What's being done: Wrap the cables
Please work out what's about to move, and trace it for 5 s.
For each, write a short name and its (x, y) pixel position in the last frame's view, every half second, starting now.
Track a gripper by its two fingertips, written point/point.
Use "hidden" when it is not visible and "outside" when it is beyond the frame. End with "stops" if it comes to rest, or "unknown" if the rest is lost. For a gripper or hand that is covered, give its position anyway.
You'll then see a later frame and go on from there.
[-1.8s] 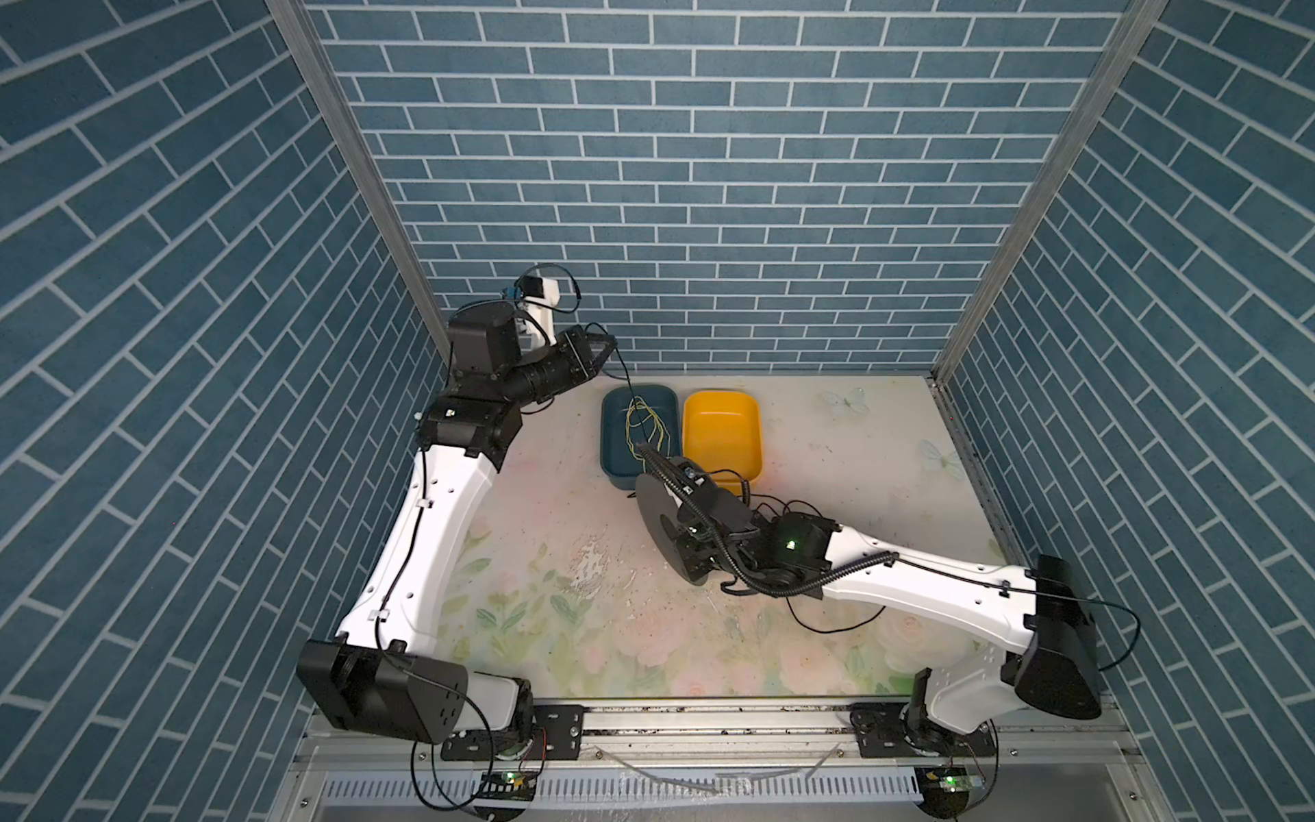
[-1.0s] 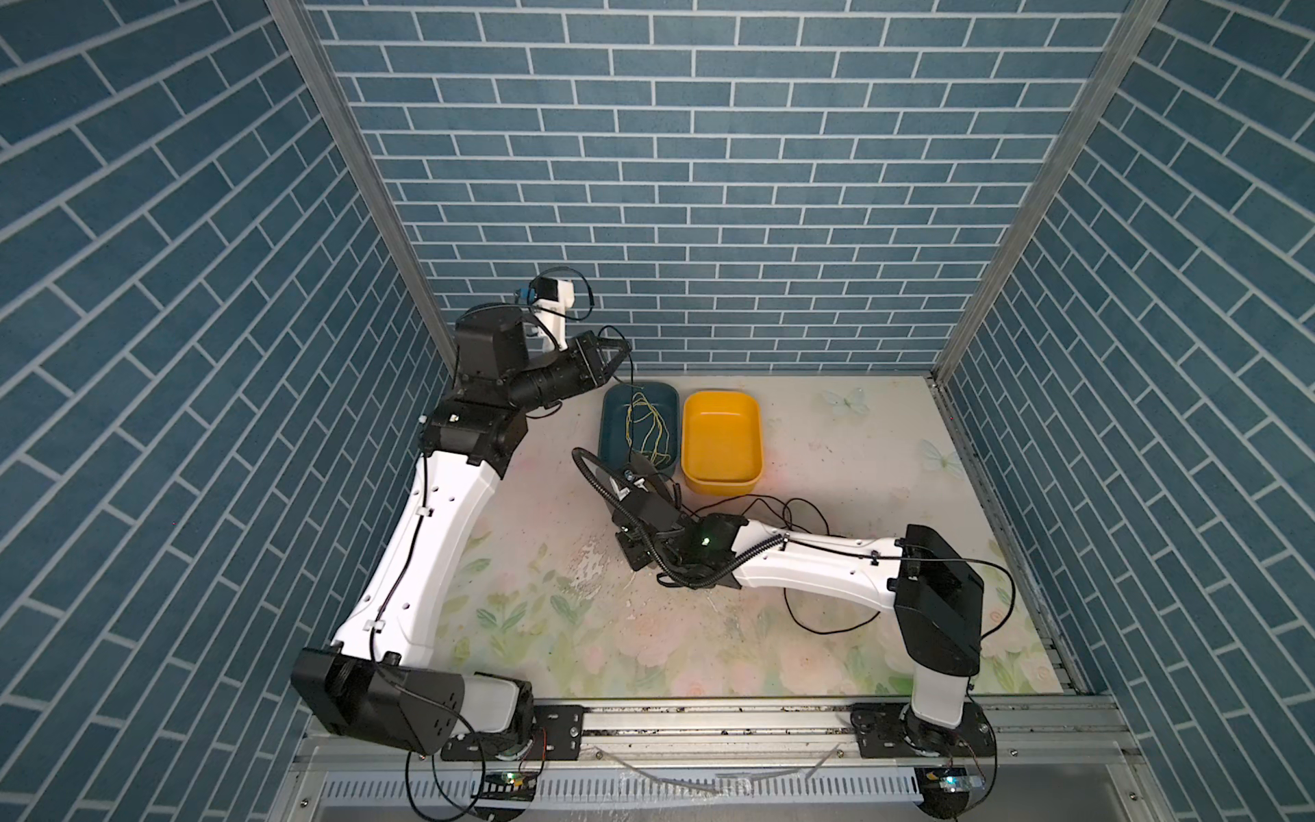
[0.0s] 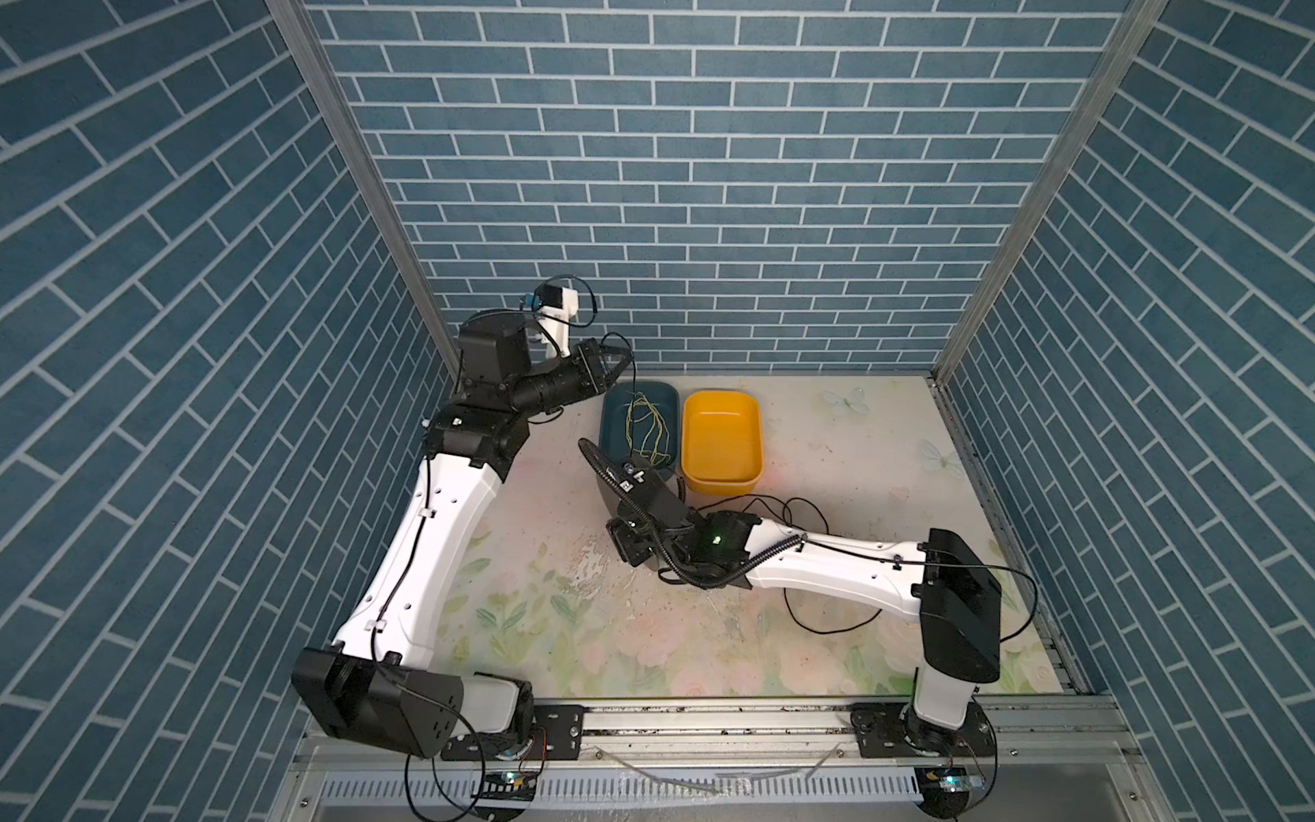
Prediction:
grey cable spool: (647, 512) (649, 524) (662, 519) (674, 514) (698, 509) (704, 515) stops
robot's right gripper: (608, 525)/(639, 504) (613, 520)/(646, 497) (636, 541)/(645, 535) (663, 526)/(664, 525) (684, 514)/(685, 513) (671, 520)/(691, 514) (669, 515)/(696, 506) (673, 521)/(692, 514) (669, 526)/(697, 515) (669, 500)/(712, 474) (681, 455)/(715, 429)

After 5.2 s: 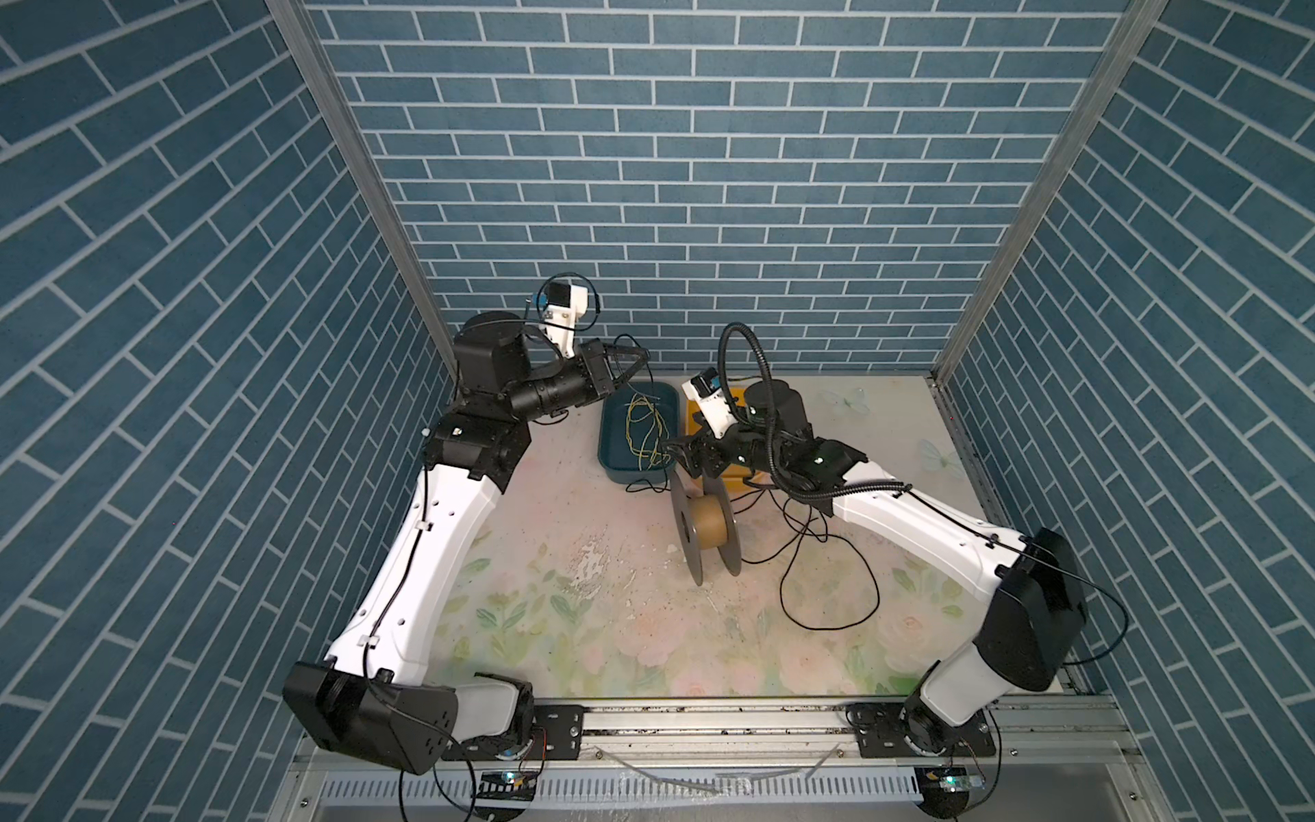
black cable: (777, 524) (777, 525) (781, 523) (789, 518) (797, 514) (801, 520) (805, 525) stops
robot's left gripper: (648, 354)/(648, 354) (650, 362)/(650, 362) (648, 371)/(651, 370) (621, 393)/(653, 383) (634, 464)/(674, 459) (661, 509)/(702, 513) (677, 522)/(709, 525) (685, 512)/(700, 515) (682, 507)/(703, 513) (672, 513)/(699, 520) (680, 515)/(694, 519)
robot's right gripper: (663, 443)/(692, 418) (644, 413)/(661, 396) (652, 399)/(653, 398) (708, 368)/(709, 368) (789, 375)/(790, 375) (837, 425)/(839, 425) (839, 449)/(840, 448) stops

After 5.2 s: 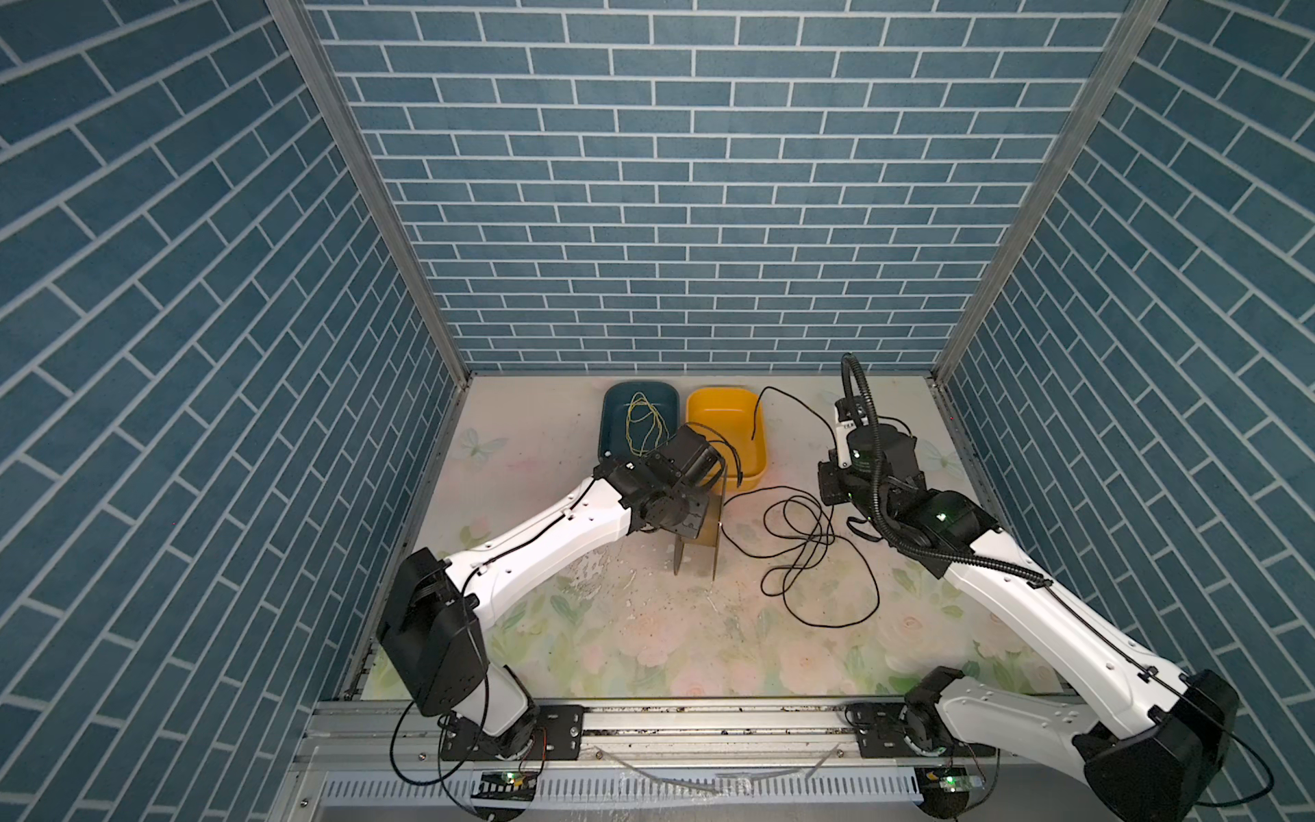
black cable: (808, 530) (805, 528) (799, 534) (797, 545) (794, 555) stops
robot's left gripper: (679, 512)/(688, 515) (684, 486)/(688, 489) (668, 480)/(692, 496) (641, 483)/(685, 506) (645, 495)/(682, 510) (652, 487)/(689, 503) (665, 475)/(695, 491) (674, 474)/(697, 487) (667, 478)/(698, 495) (670, 484)/(693, 497) (679, 487)/(697, 497)
robot's right gripper: (832, 453)/(833, 453) (824, 449)/(825, 449) (809, 456)/(810, 456) (780, 471)/(781, 470) (763, 507)/(764, 506) (764, 526)/(765, 526) (770, 522)/(770, 521) (768, 520)/(768, 519) (762, 510)/(763, 509) (759, 505)/(760, 504) (753, 503)/(754, 502)

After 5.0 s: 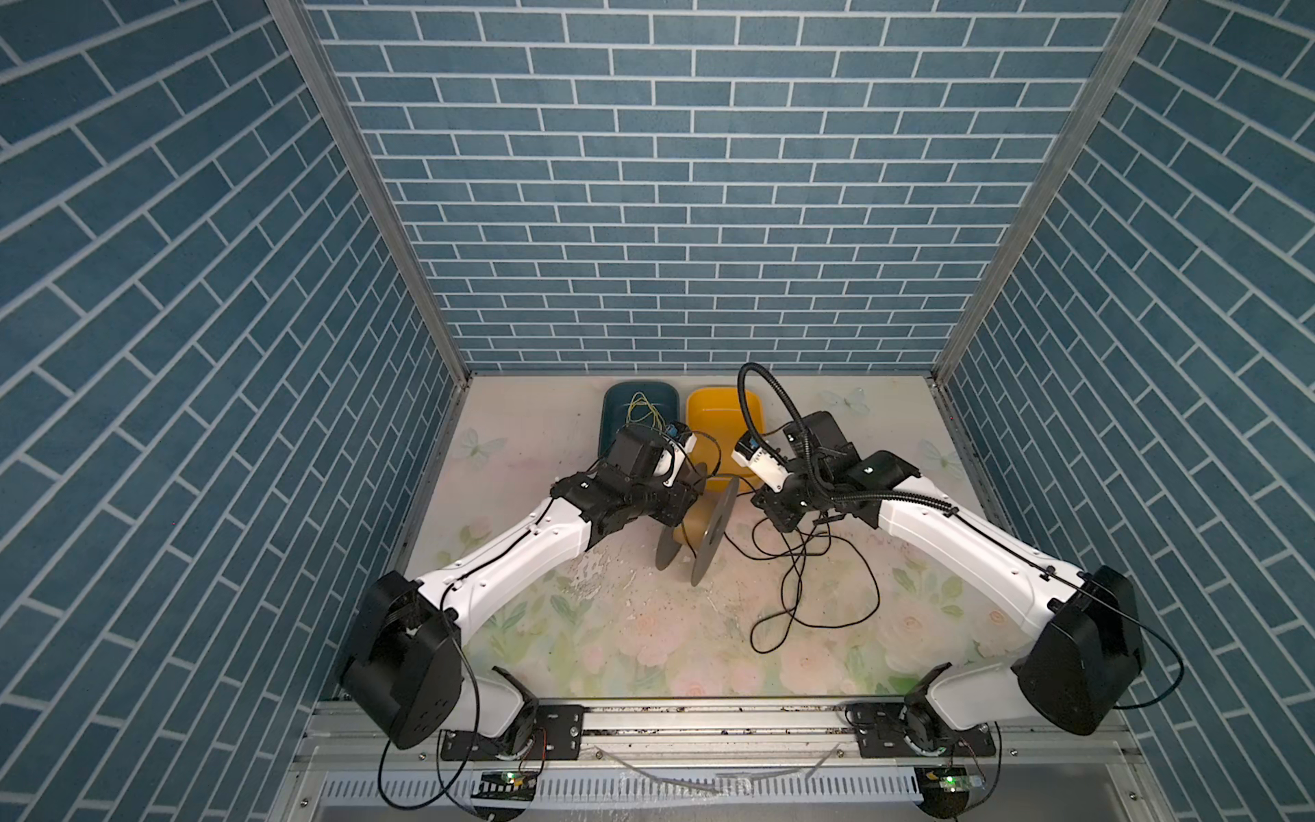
grey cable spool: (697, 526) (679, 519) (662, 512) (647, 504) (643, 490) (644, 482) (653, 475) (650, 446) (647, 429) (647, 431) (634, 453)
black cable: (793, 555) (786, 553) (779, 551) (772, 548) (771, 544) (777, 540) (781, 540) stops
robot's left gripper: (679, 487)/(697, 497) (684, 491)/(686, 492) (666, 495)/(668, 496) (634, 464)/(637, 465) (631, 451)/(633, 452) (631, 444)/(633, 445) (637, 437)/(640, 438) (626, 400)/(629, 400) (624, 388)/(627, 388) (623, 390)/(625, 391) (609, 412)/(612, 413)
robot's right gripper: (753, 503)/(754, 502) (751, 501)/(752, 500) (739, 505)/(754, 488) (738, 511)/(763, 486) (711, 506)/(727, 490) (710, 492)/(711, 492) (711, 487)/(711, 487) (708, 505)/(727, 495) (730, 517)/(755, 501) (724, 523)/(738, 513) (752, 486)/(752, 485)

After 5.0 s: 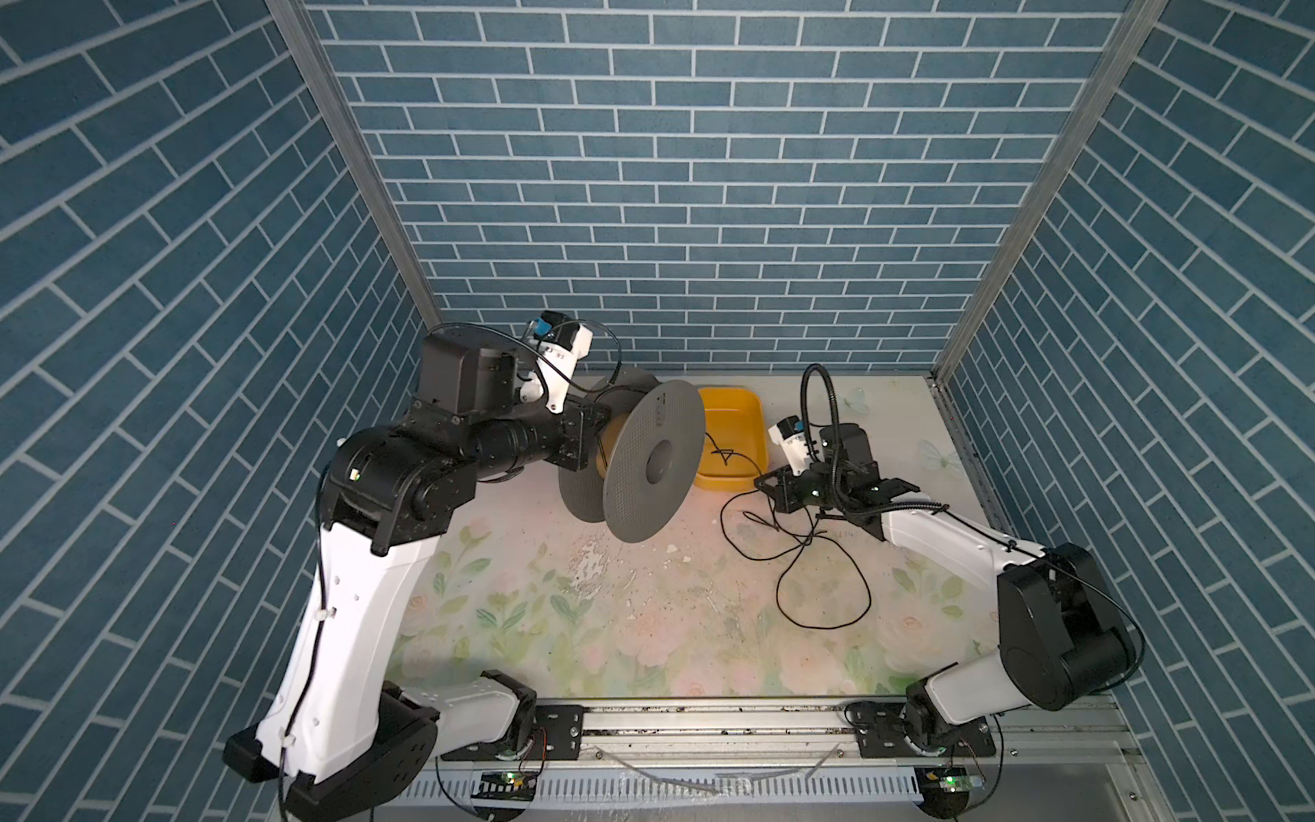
grey cable spool: (633, 454) (611, 464) (597, 464) (604, 458) (621, 447) (630, 433) (632, 424) (633, 421) (632, 416) (626, 412) (612, 413)
robot's left gripper: (608, 412)/(610, 413) (587, 427)/(589, 428) (570, 426)/(573, 427) (566, 423)/(569, 424) (589, 408)/(591, 408) (595, 394)/(598, 394) (599, 385)/(602, 385) (600, 382)/(602, 382) (600, 380)/(603, 380) (593, 375)/(596, 374) (576, 391)/(579, 390)
robot's right gripper: (755, 483)/(756, 483) (825, 445)/(825, 445) (878, 450)/(879, 451) (899, 462)/(899, 463) (885, 462)/(899, 471) (822, 459)/(849, 462) (748, 497)/(769, 484) (704, 530)/(724, 511) (693, 515)/(704, 504) (695, 510)/(696, 509) (680, 537)/(681, 536)

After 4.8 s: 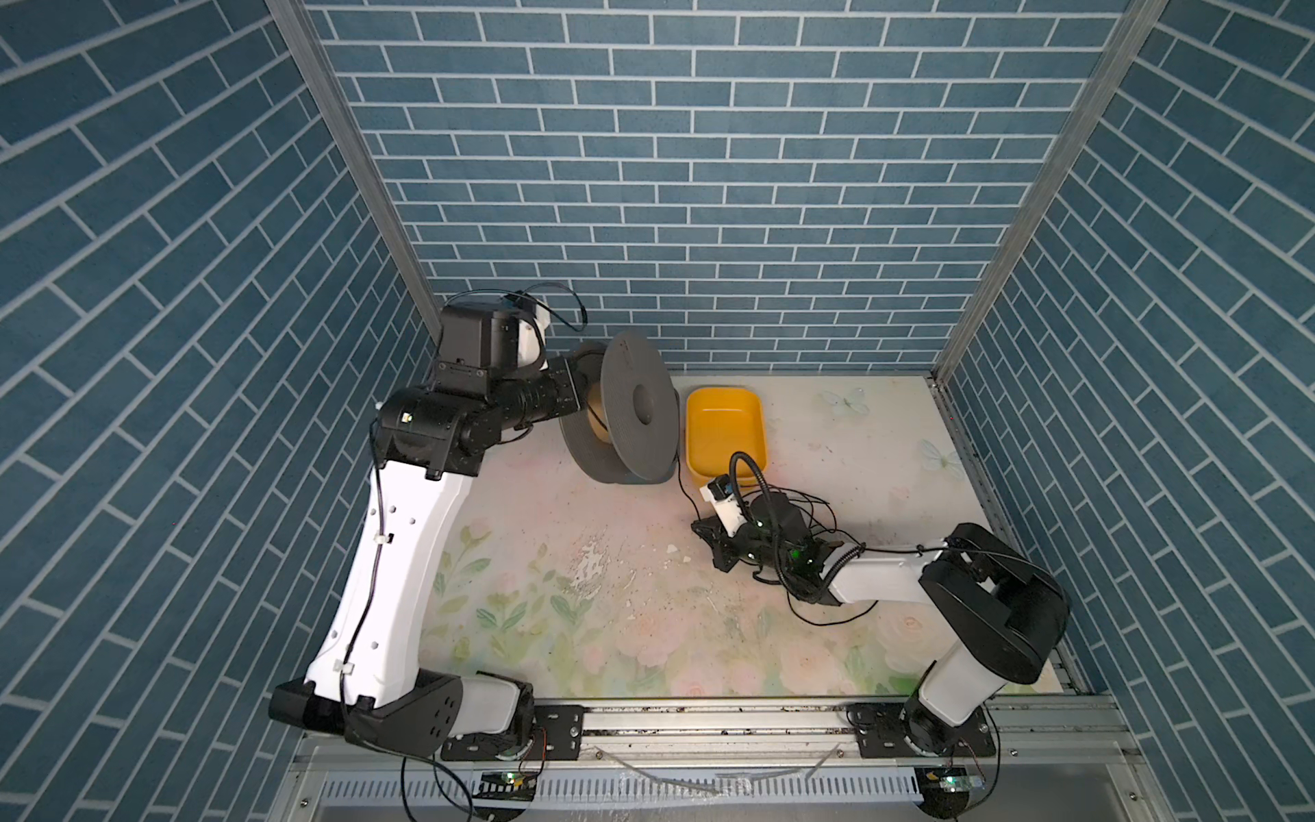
grey cable spool: (621, 411) (602, 415) (596, 423) (610, 435) (624, 456) (636, 471) (642, 479) (639, 487) (638, 478) (636, 468) (640, 463)
black cable: (787, 538) (770, 547) (754, 549) (766, 545) (772, 542) (775, 539) stops
robot's left gripper: (584, 380)/(587, 379) (563, 389)/(566, 388) (562, 401)/(564, 401) (589, 410)/(592, 410) (606, 426)/(608, 427) (634, 442)/(636, 443) (637, 442)/(639, 443) (630, 445)/(632, 447) (630, 435)/(632, 436) (623, 423)/(625, 424) (625, 420)/(627, 421)
robot's right gripper: (692, 528)/(693, 527) (660, 545)/(660, 544) (634, 535)/(635, 533) (632, 504)/(633, 503) (688, 443)/(690, 442) (712, 425)/(713, 424) (704, 431)/(707, 428) (716, 448)/(742, 428) (736, 466)/(767, 439) (745, 491)/(775, 466) (743, 492)/(767, 473)

